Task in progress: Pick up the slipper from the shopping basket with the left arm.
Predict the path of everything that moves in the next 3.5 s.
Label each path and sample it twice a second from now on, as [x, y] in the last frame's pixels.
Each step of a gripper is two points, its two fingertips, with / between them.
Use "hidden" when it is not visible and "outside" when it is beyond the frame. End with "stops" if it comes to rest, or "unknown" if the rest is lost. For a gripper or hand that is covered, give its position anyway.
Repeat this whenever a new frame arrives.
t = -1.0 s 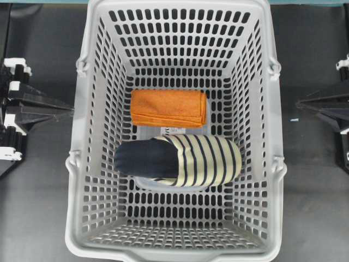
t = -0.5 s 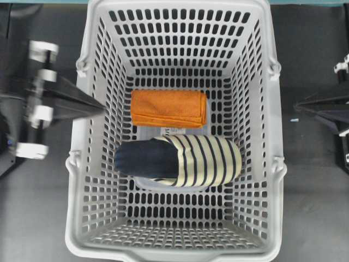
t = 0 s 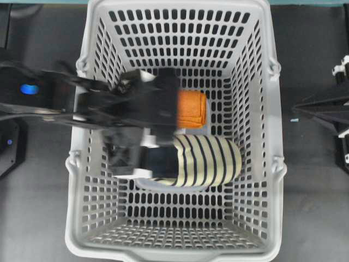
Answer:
striped slipper with navy insole: [178, 160] [178, 160] [177, 161] [176, 162] [175, 163] [179, 154] [183, 146] [187, 139]
robot's left gripper: [177, 136]/[177, 140] [205, 143]/[205, 154] [202, 144]/[199, 187] [195, 157]/[193, 172] [199, 157]/[198, 162] [208, 143]/[208, 149] [210, 131]/[210, 137] [211, 130]/[211, 136]

